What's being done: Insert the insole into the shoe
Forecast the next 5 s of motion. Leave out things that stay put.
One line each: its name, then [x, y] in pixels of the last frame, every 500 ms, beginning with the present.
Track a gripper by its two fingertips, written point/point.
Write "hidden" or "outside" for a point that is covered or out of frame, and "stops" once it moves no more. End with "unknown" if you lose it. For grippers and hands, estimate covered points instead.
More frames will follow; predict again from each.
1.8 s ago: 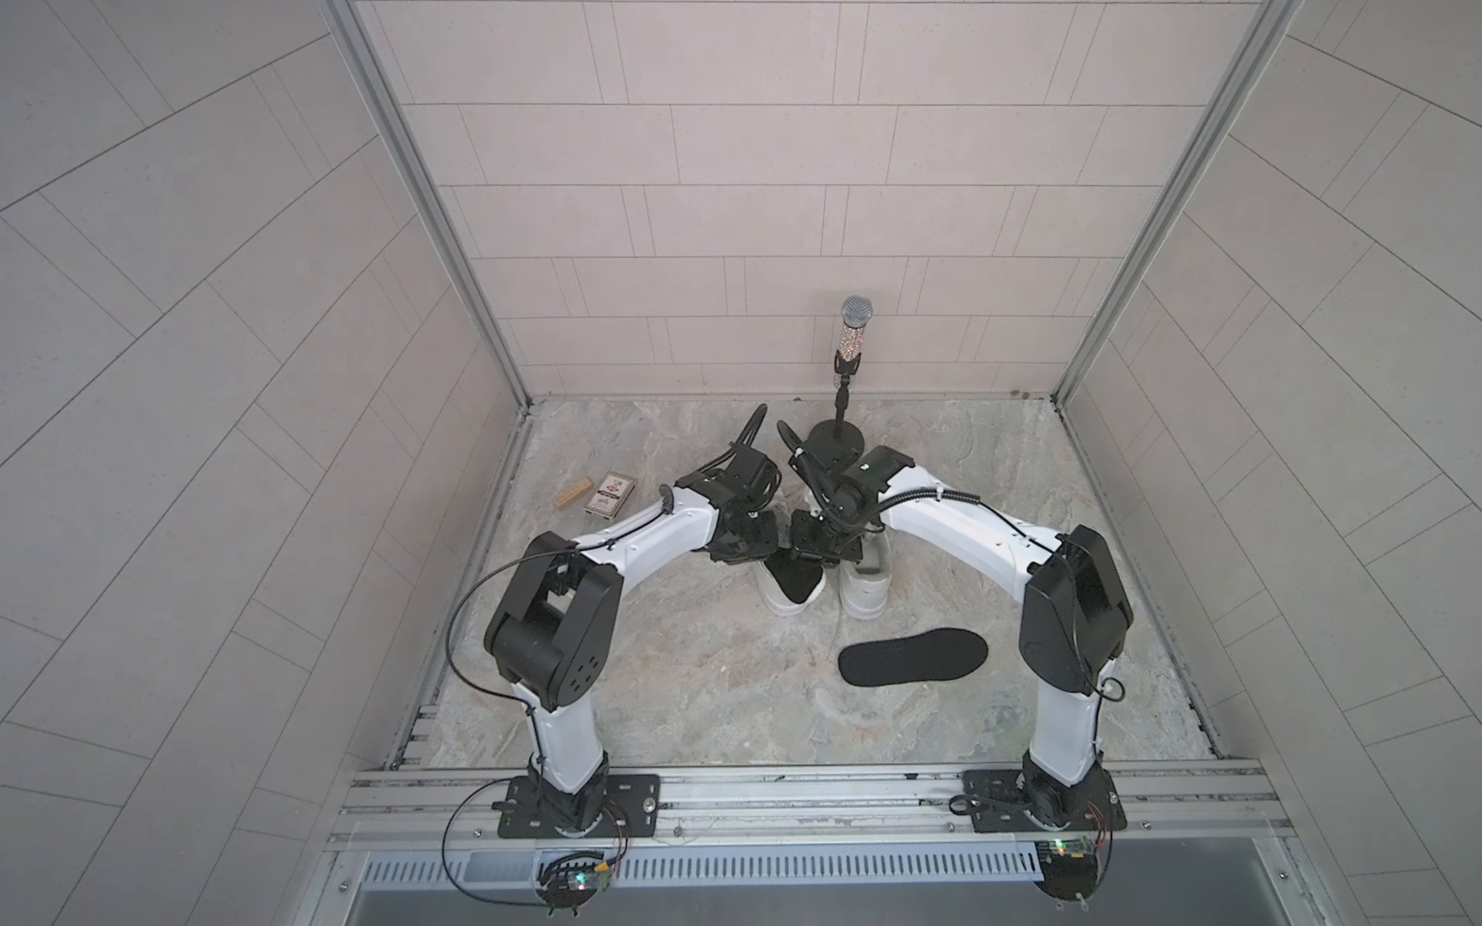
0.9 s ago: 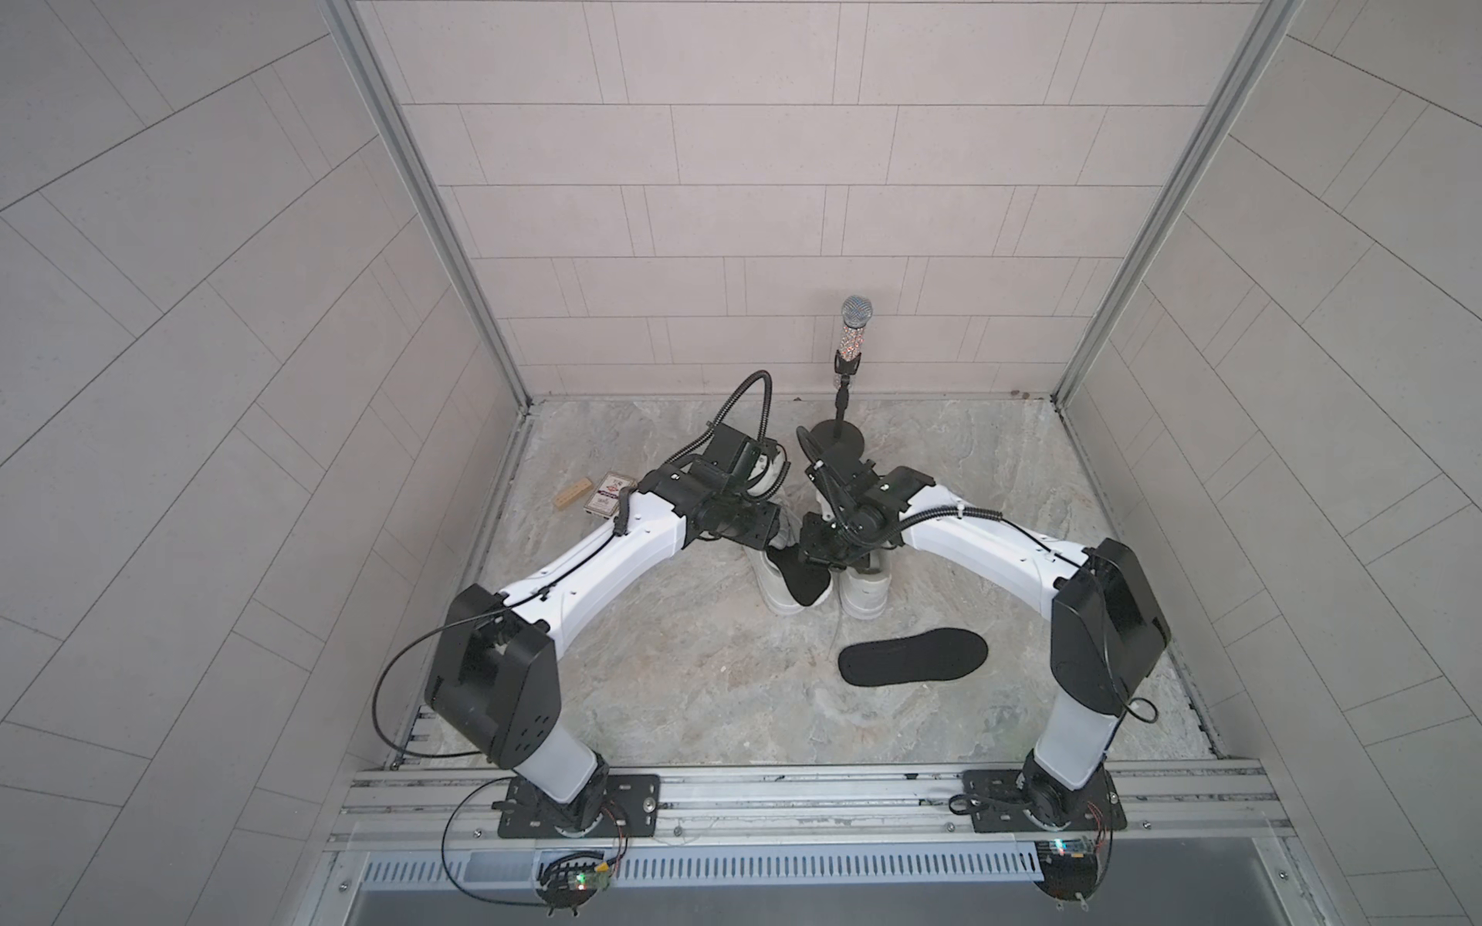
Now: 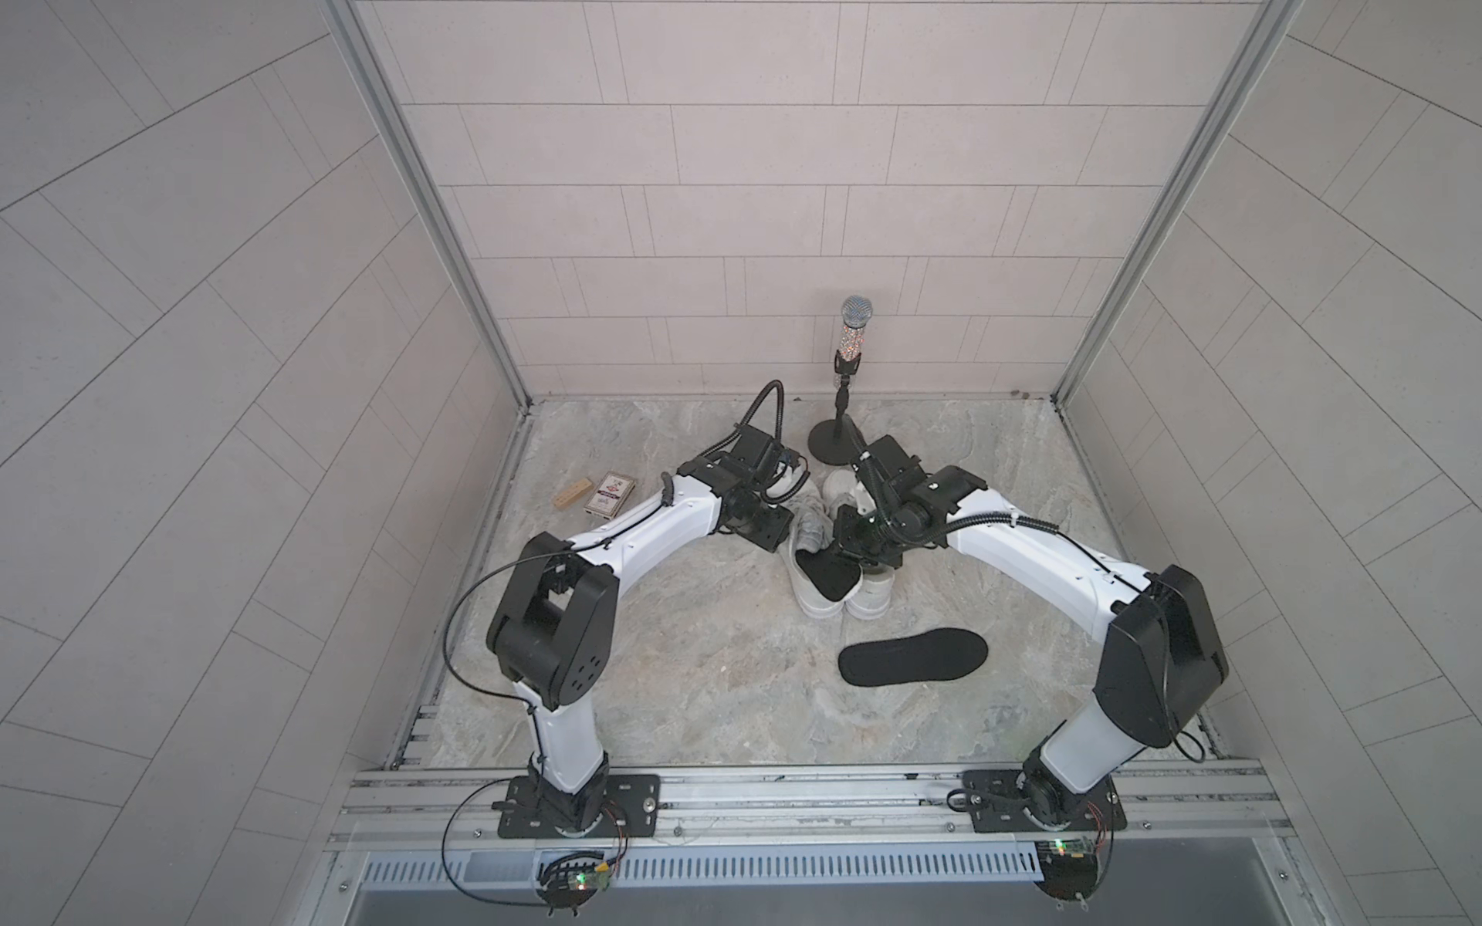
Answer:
white sneaker: [808, 549] [811, 551] [811, 551] [807, 549] [803, 547] [790, 546] [773, 554] stops
black insole: [827, 569] [838, 565] [903, 545] [916, 547] [917, 553] [884, 565] [829, 571] [824, 578] stops
left gripper: [778, 549]/[792, 535] [785, 539]/[797, 526] [809, 561]/[823, 554] [806, 572]/[820, 569] [799, 575]/[813, 573] [785, 548]/[797, 545] [769, 538]/[780, 531] stops
right gripper: [838, 546]/[845, 556] [850, 542]/[857, 551] [924, 527]/[928, 536] [933, 529]/[940, 538] [933, 534]/[940, 544] [899, 543]/[906, 552] [845, 552]/[852, 561] [834, 559]/[841, 569] [830, 564]/[837, 574] stops

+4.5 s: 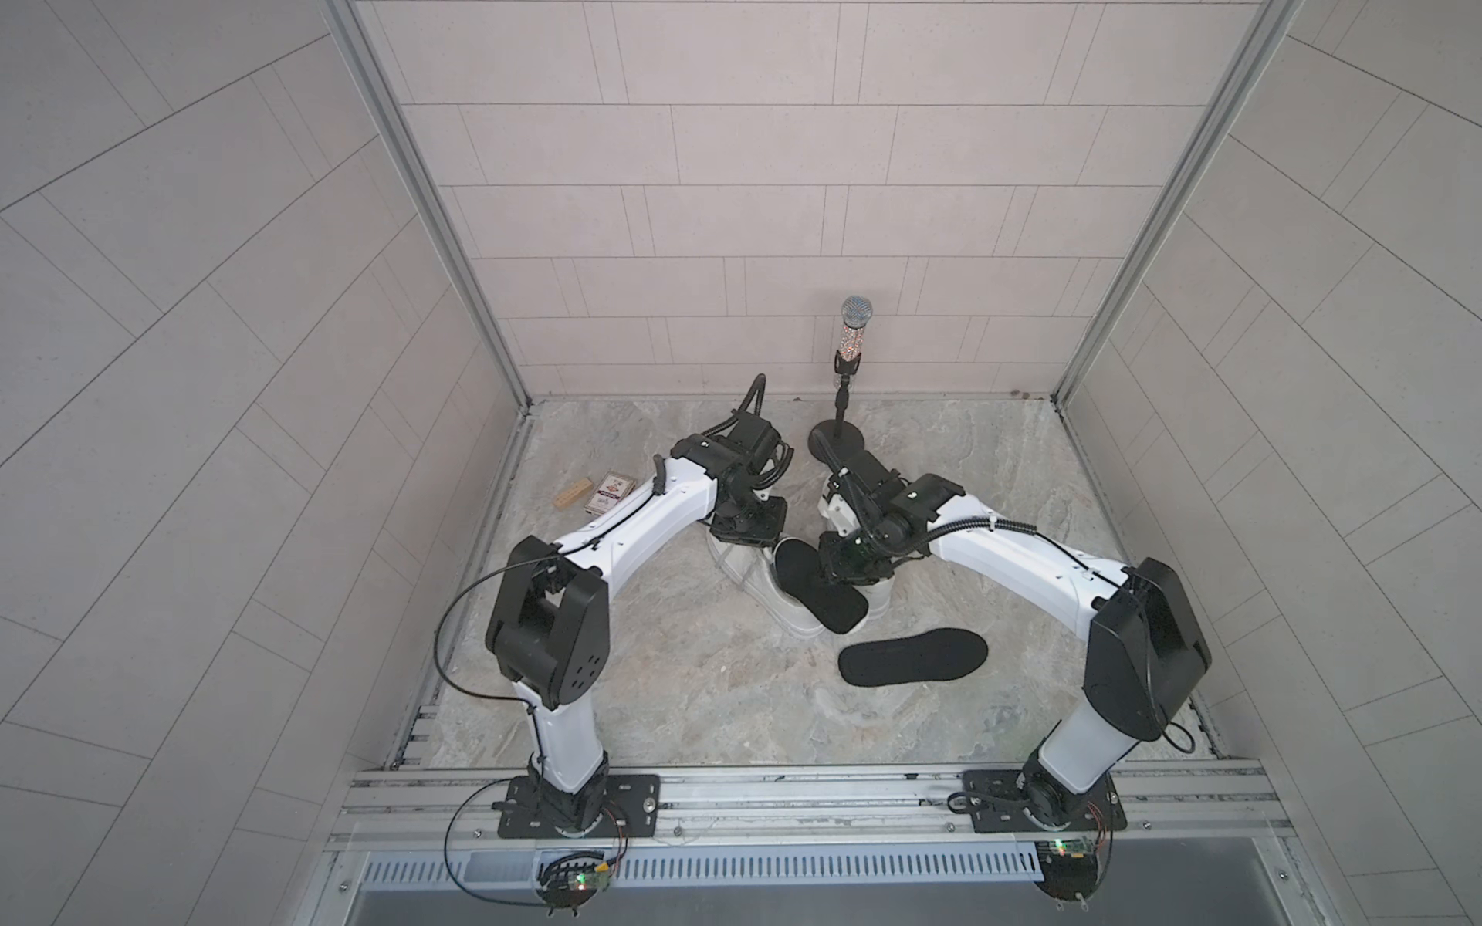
black insole: [820, 586] [823, 585] [826, 584] [815, 576] [809, 575] [803, 575] [799, 569] [795, 560] [789, 552] [784, 551] [774, 549]
right gripper: [824, 569]/[831, 579] [820, 565]/[827, 574] [816, 561]/[823, 570] [806, 565]/[813, 574] [805, 567]/[812, 576] [804, 569]/[811, 578] [802, 566]/[809, 575] [799, 559]/[806, 568] [788, 554]/[795, 563] [785, 550]/[794, 559] [813, 531]/[824, 548]

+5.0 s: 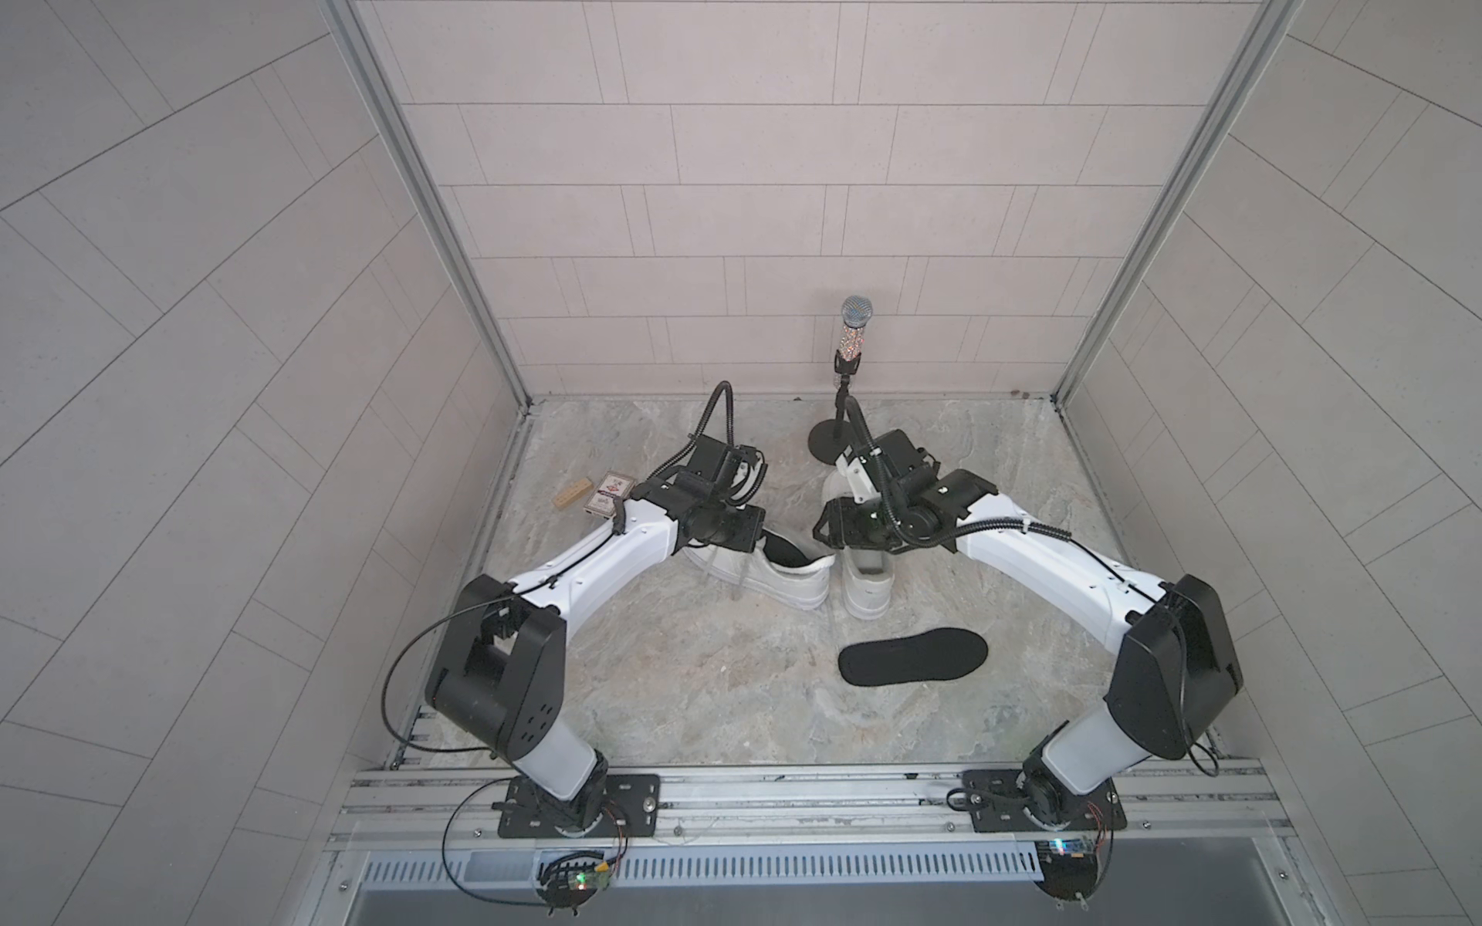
black insole: [773, 549] [777, 553] [787, 557] [803, 559] [815, 553] [811, 540] [803, 530] [789, 523] [779, 519] [785, 534] [781, 541]
right gripper: [813, 530]/[824, 546] [811, 549]/[823, 564] [815, 554]/[826, 567] [825, 555]/[835, 566] [837, 552]/[850, 562] [835, 540]/[849, 549] [827, 529]/[841, 538] [811, 517]/[823, 526] [791, 510]/[803, 519] [803, 514]/[816, 525] [802, 518]/[816, 527]

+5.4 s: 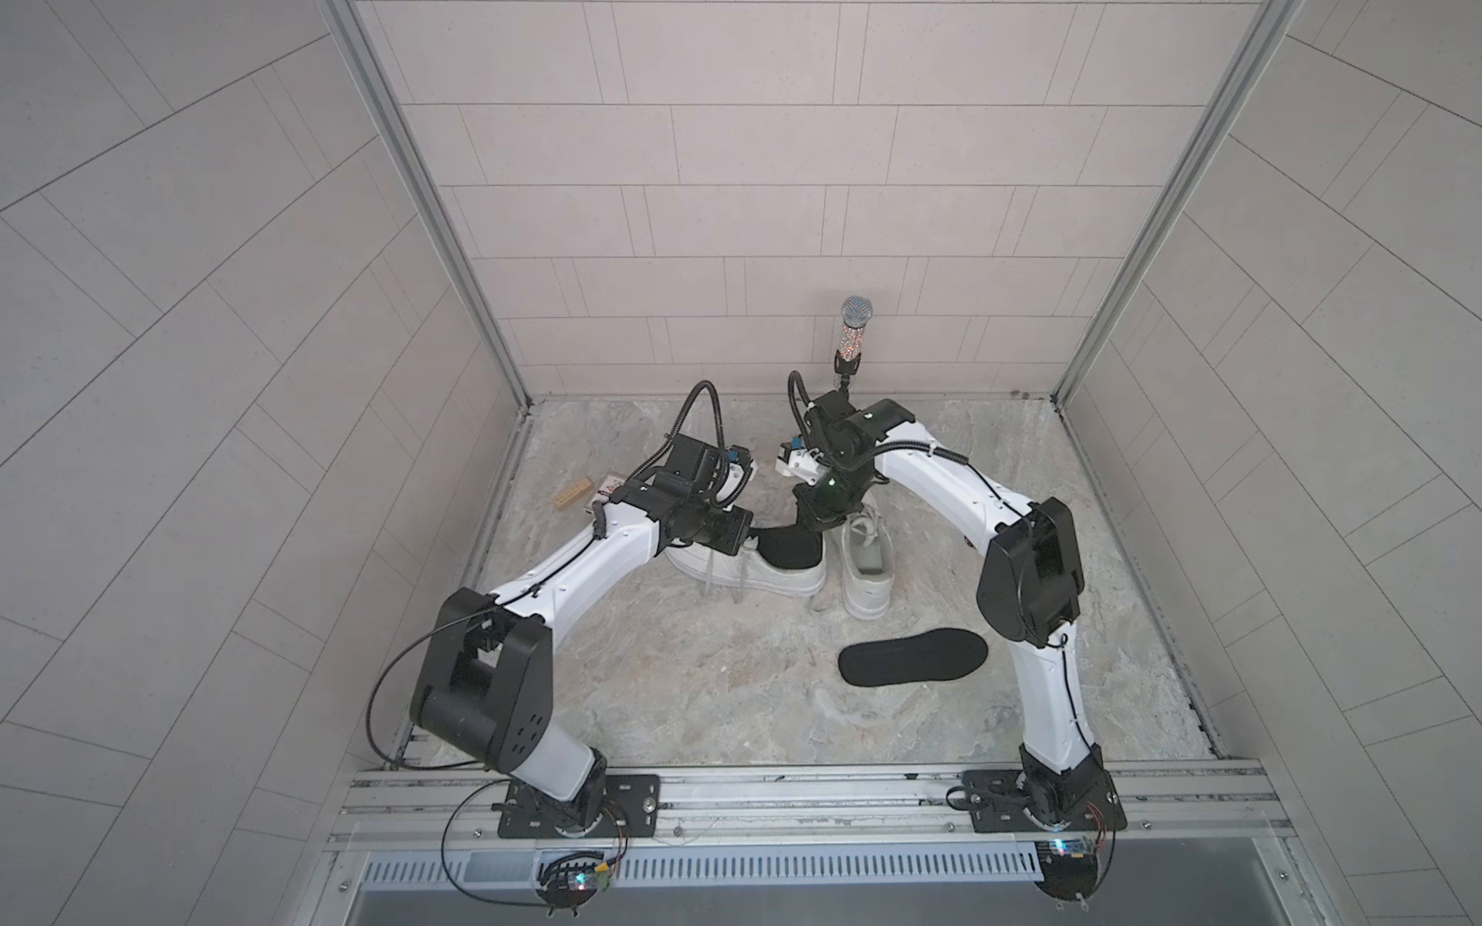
white sneaker: [746, 551] [755, 557] [759, 556] [751, 556] [753, 556] [757, 558] [761, 563] [756, 564] [725, 570] [706, 571] [706, 569]
black insole: [778, 546] [772, 555] [775, 556] [770, 554] [769, 555] [770, 557] [772, 561] [766, 565] [732, 565] [713, 568] [713, 567]
left gripper: [732, 556]/[743, 546] [736, 556]/[747, 547] [738, 560]/[750, 550] [735, 558]/[746, 549] [734, 559]/[746, 550] [734, 561]/[746, 552] [734, 563]/[746, 554] [731, 560]/[744, 551] [720, 543]/[734, 533] [718, 535]/[732, 524] [781, 547]/[795, 535]
right gripper: [801, 521]/[815, 528] [785, 540]/[799, 547] [785, 552]/[799, 559] [793, 549]/[807, 558] [786, 554]/[799, 564] [780, 561]/[793, 570] [779, 566]/[793, 575] [773, 569]/[786, 579] [736, 567]/[747, 581] [775, 541]/[784, 558] [855, 528]/[862, 547]

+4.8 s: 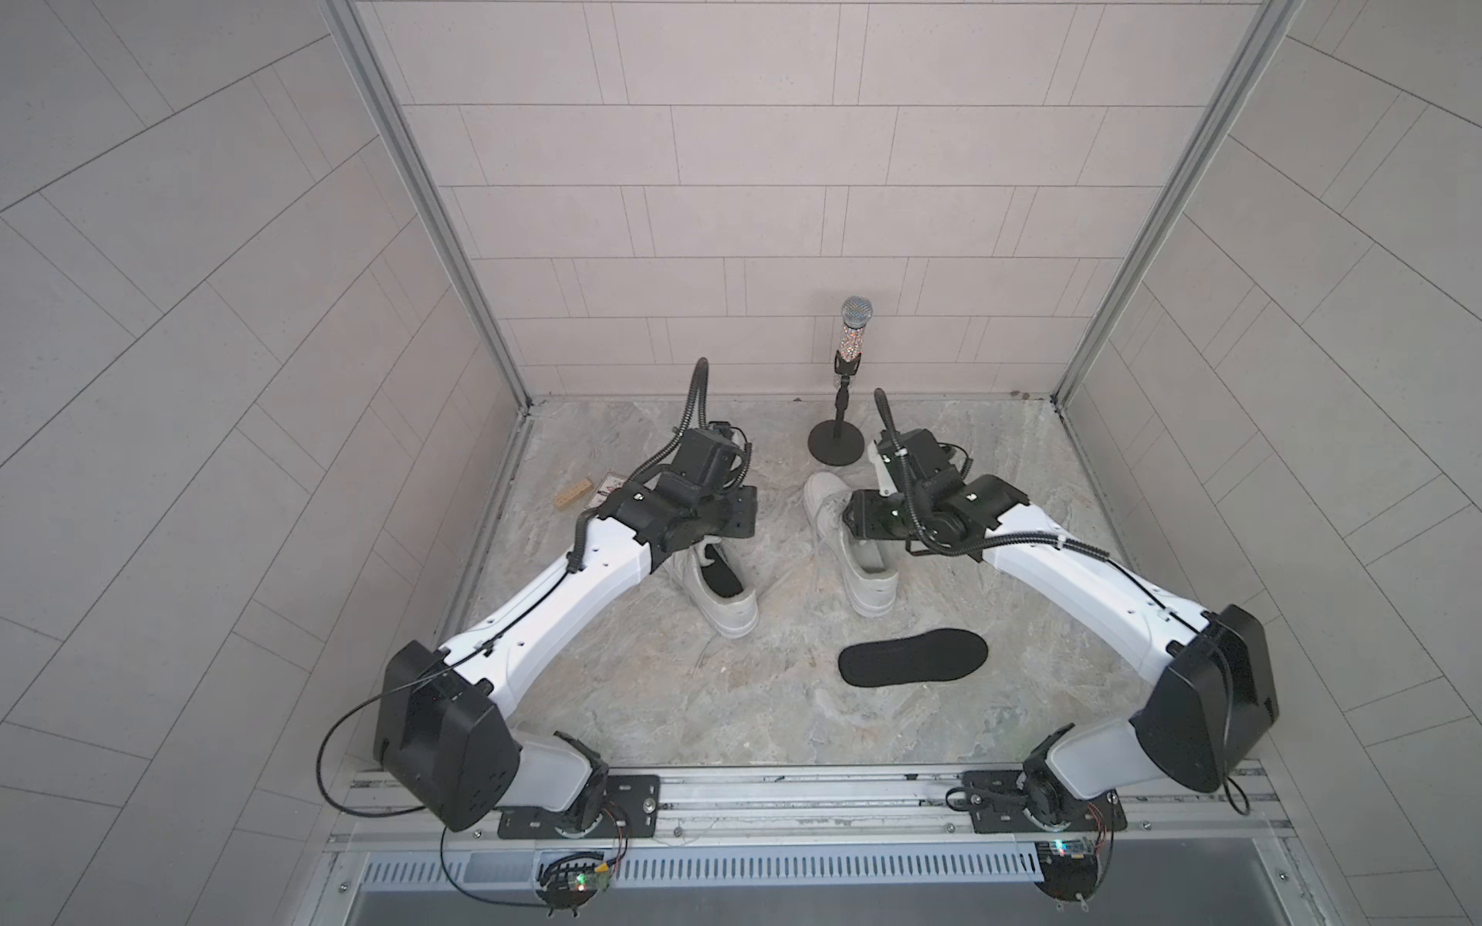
white sneaker: [852, 544] [852, 544] [844, 544] [827, 544] [820, 546] [824, 546] [823, 546] [823, 546] [829, 545] [839, 541] [843, 539]
left gripper: [741, 537]/[755, 526] [827, 558]/[841, 546] [839, 562]/[851, 553] [819, 562]/[833, 553] [804, 568]/[818, 559] [794, 563]/[808, 556] [814, 574]/[828, 567] [829, 575]/[842, 568] [838, 568]/[852, 560] [843, 557]/[857, 547] [821, 545]/[835, 533]
right gripper: [845, 514]/[852, 535] [866, 544]/[873, 560] [861, 544]/[868, 561] [849, 543]/[854, 561] [839, 539]/[847, 553] [845, 535]/[855, 549] [883, 526]/[891, 544] [901, 527]/[909, 544] [905, 548]/[917, 562] [921, 587]/[935, 600] [950, 641]/[967, 660]

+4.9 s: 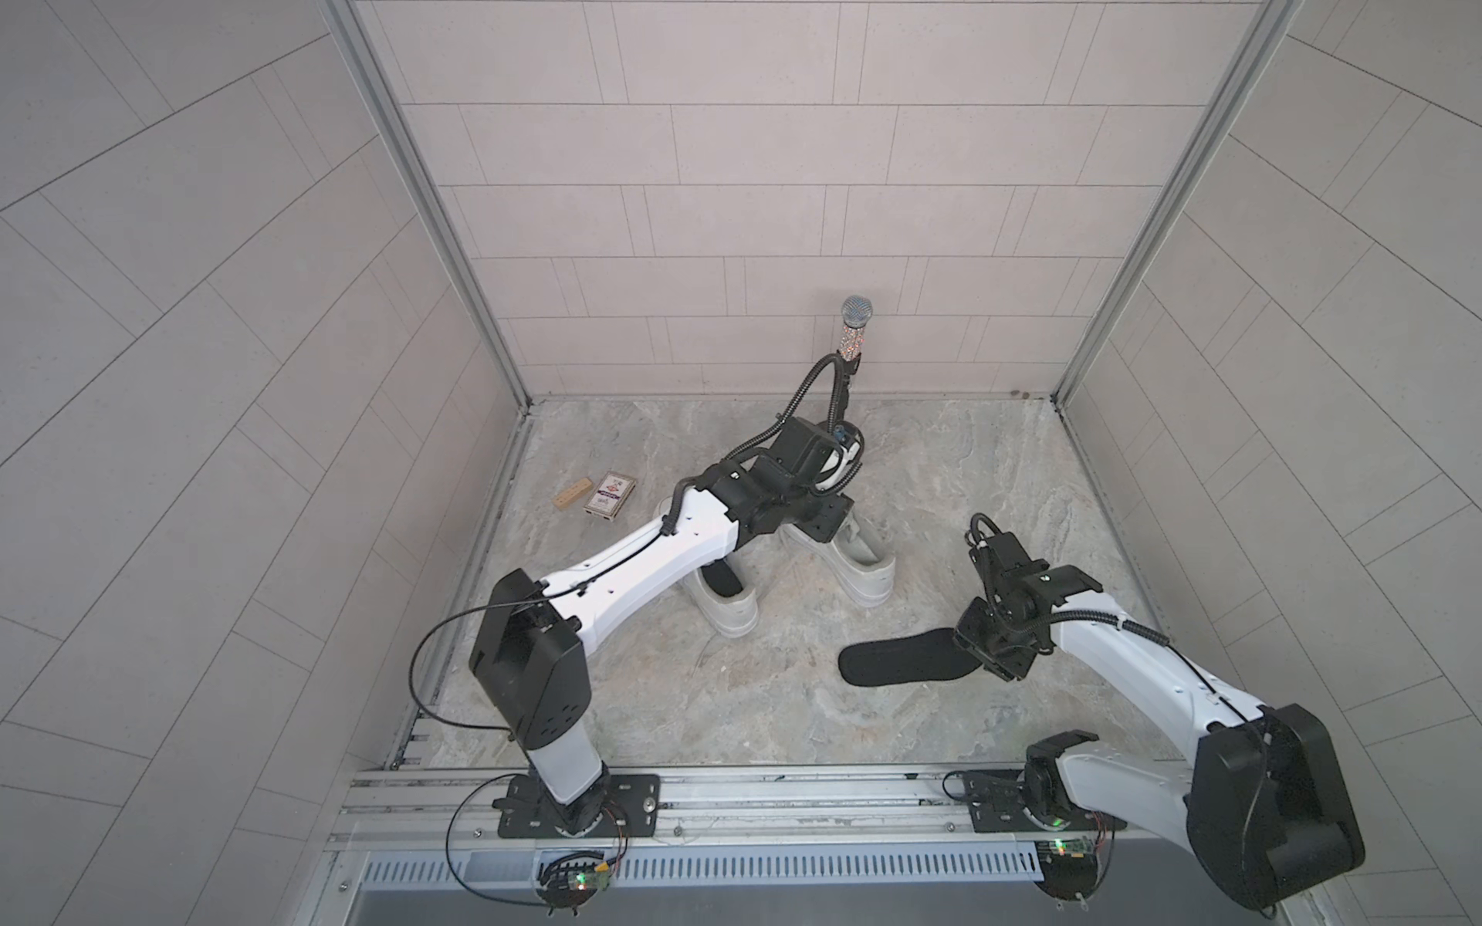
black insole: [912, 657] [912, 657] [912, 638] [910, 607] [881, 588] [861, 587] [864, 590] [872, 588] [875, 577] [865, 561] [861, 556]
right gripper: [954, 639]/[970, 657] [933, 648]/[952, 671] [935, 617]/[947, 632] [933, 594]/[938, 607] [906, 582]/[912, 598] [886, 577]/[896, 594] [883, 561]/[894, 581] [873, 553]/[891, 576] [832, 578]/[864, 613] [852, 587]/[875, 613] [866, 590]/[885, 611]

